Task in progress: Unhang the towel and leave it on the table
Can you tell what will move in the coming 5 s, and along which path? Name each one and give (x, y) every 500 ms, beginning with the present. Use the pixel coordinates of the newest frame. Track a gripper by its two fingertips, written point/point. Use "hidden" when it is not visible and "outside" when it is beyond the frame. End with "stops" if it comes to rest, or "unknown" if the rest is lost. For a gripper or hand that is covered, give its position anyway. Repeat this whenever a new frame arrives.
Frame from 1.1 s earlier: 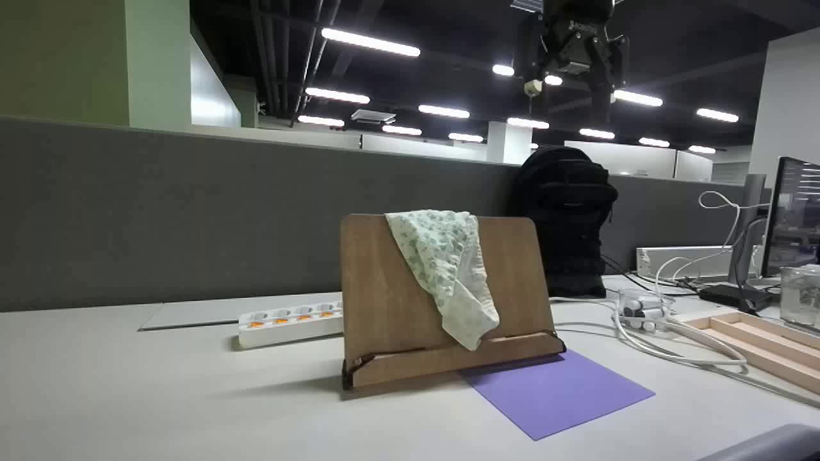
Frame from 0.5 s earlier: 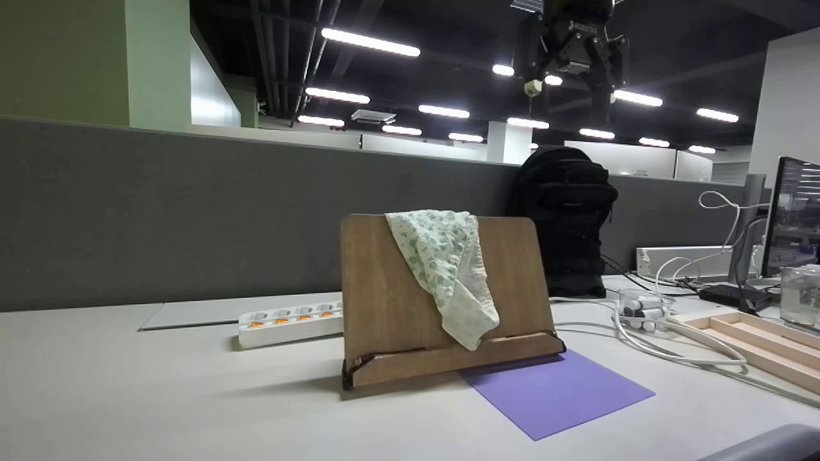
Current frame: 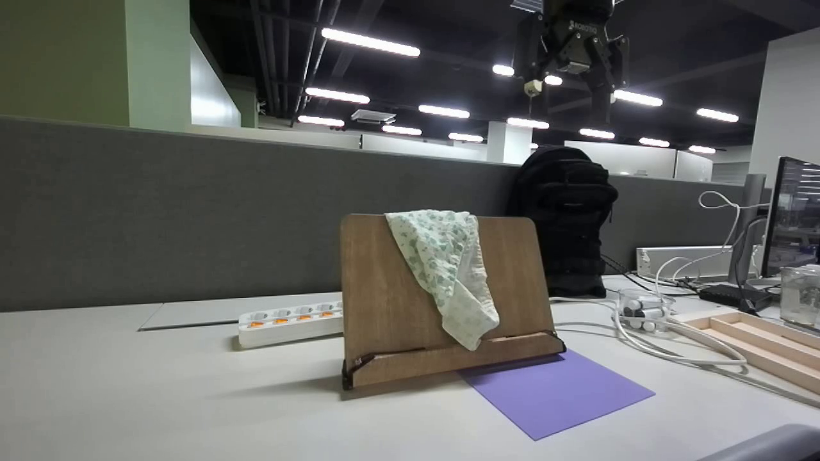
gripper: (596, 125)/(542, 118) (567, 134)/(513, 127) (524, 168)/(473, 163) (507, 189)/(461, 185) (501, 207)/(457, 205) (493, 219)/(450, 217) (482, 233)/(445, 233) (470, 242)/(454, 242) (462, 243)/(462, 243) (463, 231)/(445, 231) (456, 199)/(419, 197)

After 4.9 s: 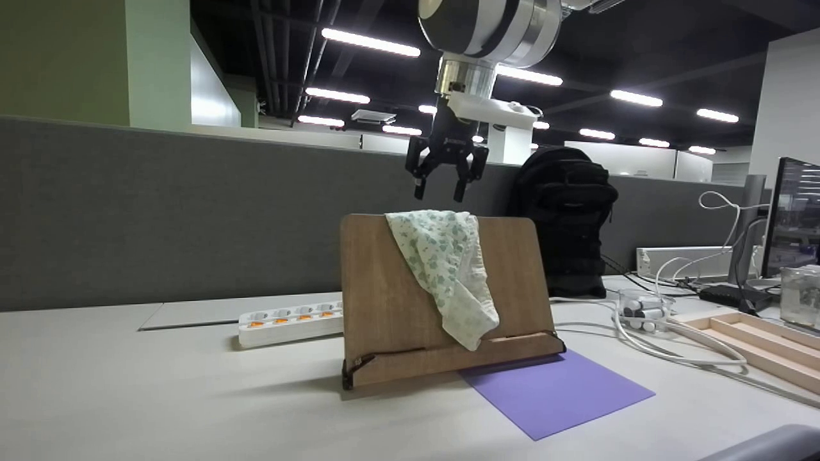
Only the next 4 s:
green patterned white towel: (450, 266) (450, 266) (450, 266) (450, 266) (450, 269) (461, 288) (507, 331) (516, 370) (505, 402)
gripper: (455, 200)/(420, 199) (466, 201)/(425, 199) (479, 213)/(437, 212) (472, 225)/(444, 225) (461, 230)/(456, 230) (473, 251)/(472, 251) (544, 271)/(543, 271) (577, 275)/(562, 276) (580, 251)/(542, 255)

